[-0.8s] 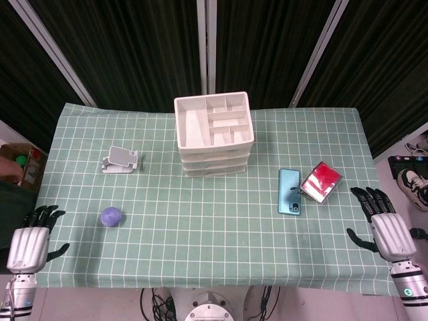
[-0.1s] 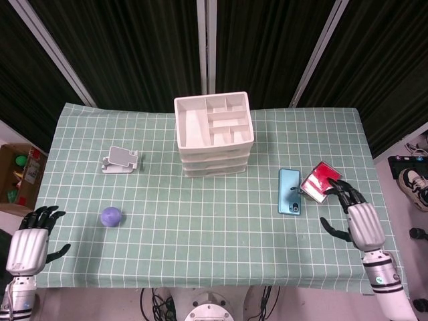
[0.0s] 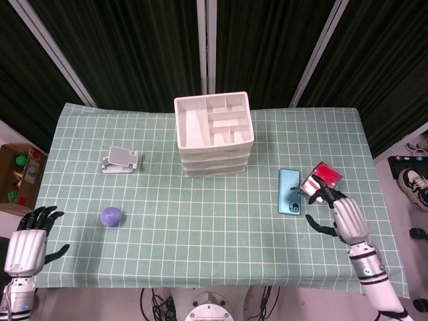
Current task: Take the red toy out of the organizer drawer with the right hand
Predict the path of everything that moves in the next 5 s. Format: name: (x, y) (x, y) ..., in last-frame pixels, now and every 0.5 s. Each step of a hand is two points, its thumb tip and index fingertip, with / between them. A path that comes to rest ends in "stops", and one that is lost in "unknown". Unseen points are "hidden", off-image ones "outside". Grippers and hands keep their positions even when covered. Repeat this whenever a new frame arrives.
small red toy: hidden hidden hidden hidden hidden (187, 160) (189, 159) (189, 160) (189, 166) (192, 185) (192, 190)
clear plastic drawer: (215, 140) (215, 140) (215, 140) (213, 140) (209, 142) (208, 152) (208, 153) (208, 154) (209, 160) (213, 176) (213, 177)
small yellow toy: hidden hidden hidden hidden hidden (207, 155) (206, 156) (206, 156) (207, 162) (211, 181) (211, 184)
small green square piece: hidden hidden hidden hidden hidden (219, 157) (219, 157) (219, 157) (221, 162) (225, 177) (225, 178)
left robot hand: (68, 245)/(64, 213) (64, 247)/(58, 215) (60, 249)/(54, 216) (59, 250)/(53, 218) (58, 251)/(51, 218) (58, 252)/(51, 220) stops
right robot hand: (307, 215)/(312, 175) (262, 205)/(260, 167) (223, 196)/(216, 159) (214, 191)/(205, 157) (210, 191)/(199, 161) (214, 204)/(201, 170) (230, 210)/(214, 170) (233, 203)/(218, 168) (235, 199)/(220, 172) (241, 209)/(225, 186) (234, 197)/(219, 174)

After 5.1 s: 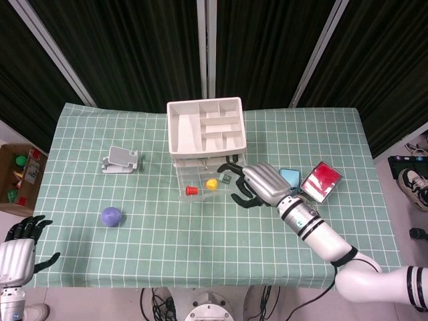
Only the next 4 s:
small red toy: (192, 191) (192, 191) (192, 191) (190, 191) (188, 187) (189, 185) (217, 210) (223, 229) (224, 232)
right robot hand: (232, 195)/(217, 171) (202, 189)/(194, 168) (194, 193)/(185, 171) (192, 195)/(185, 177) (191, 193)/(187, 181) (191, 191)/(187, 180) (220, 215)/(215, 204) (226, 233)/(221, 224) (243, 227)/(228, 201)

